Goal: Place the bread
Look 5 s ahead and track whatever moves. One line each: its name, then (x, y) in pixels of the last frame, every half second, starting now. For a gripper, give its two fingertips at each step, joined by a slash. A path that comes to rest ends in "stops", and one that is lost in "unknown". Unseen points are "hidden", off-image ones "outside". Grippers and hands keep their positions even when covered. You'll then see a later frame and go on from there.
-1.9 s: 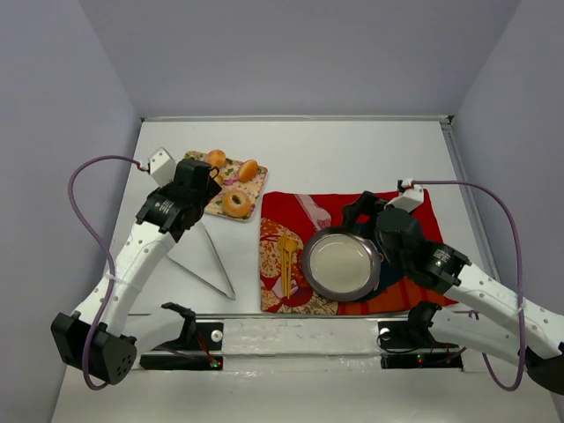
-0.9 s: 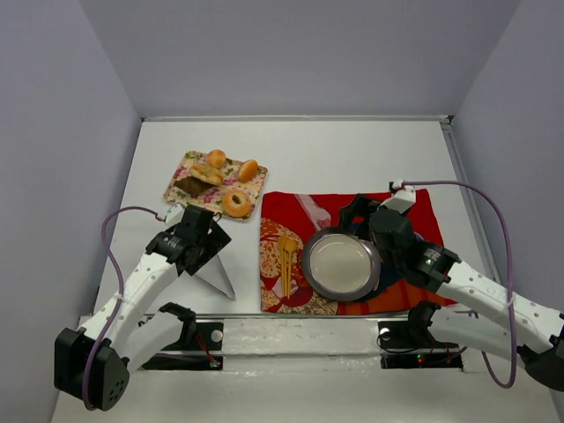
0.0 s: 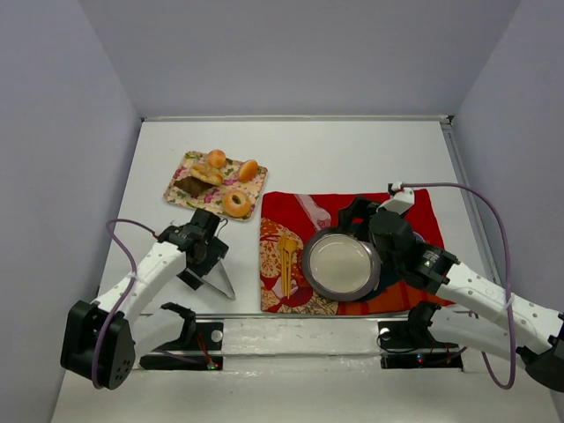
metal tongs: (205, 264) (205, 264) (206, 259) (206, 254) (206, 252) (213, 227) (218, 221) (225, 218) stops
robot's left gripper: (201, 281)/(221, 257) (202, 281)/(222, 257) (204, 277)/(223, 253) (203, 273)/(218, 252) (202, 271)/(215, 252) (214, 243)/(228, 230) (212, 232)/(226, 223) (220, 234)/(237, 226) (212, 223)/(229, 214) (216, 226)/(233, 219) (226, 225)/(228, 224)

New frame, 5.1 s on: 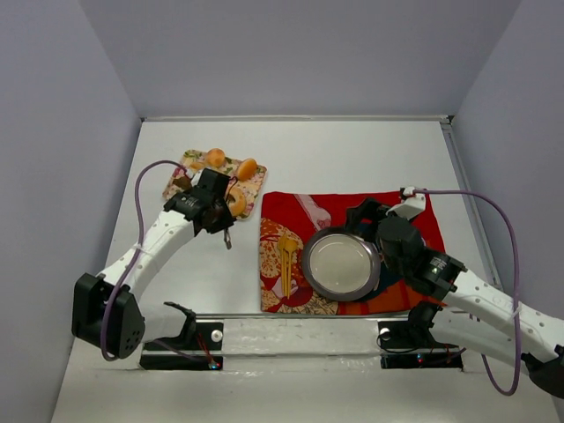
metal tongs: (227, 218) (246, 210) (313, 251) (321, 267) (303, 240) (254, 182) (241, 178) (242, 182) (247, 182) (282, 189) (314, 265)
ring-shaped bagel: (233, 202) (263, 185) (339, 233) (352, 261) stops
oval orange bread roll: (247, 169) (248, 169) (248, 169) (248, 169) (248, 169) hidden (248, 169) hidden (252, 170) (297, 174) (331, 254)
robot's left gripper: (226, 225)/(228, 224) (248, 213)/(252, 212) (309, 263)/(313, 264) (310, 266)/(330, 275) (295, 245)/(317, 252) (238, 187)/(258, 185) (228, 181)/(245, 181) (233, 185)/(249, 185) (236, 191)/(247, 190) (278, 193)/(289, 195) (305, 274)/(316, 278)
robot's right gripper: (350, 206)/(378, 215) (355, 204)/(383, 214) (368, 203)/(395, 215) (370, 205)/(396, 217) (371, 204)/(397, 217) (371, 204)/(397, 217) stops

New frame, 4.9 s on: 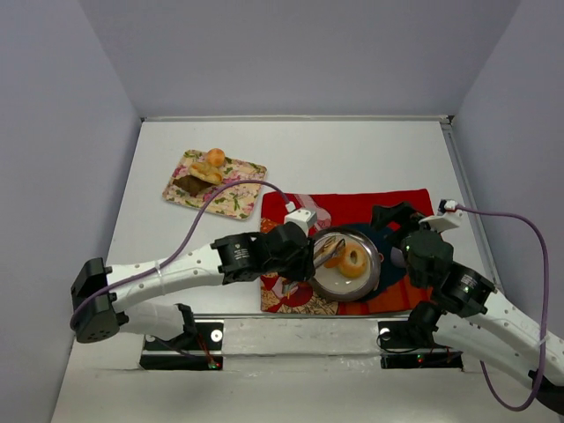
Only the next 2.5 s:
metal tongs: (315, 263) (314, 276) (308, 263) (249, 257) (218, 261) (214, 266)
robot's left gripper: (304, 269)/(314, 272) (297, 281)/(316, 288) (294, 270)/(313, 275) (252, 263)/(268, 258) (211, 279)/(227, 267) (206, 273)/(233, 254)

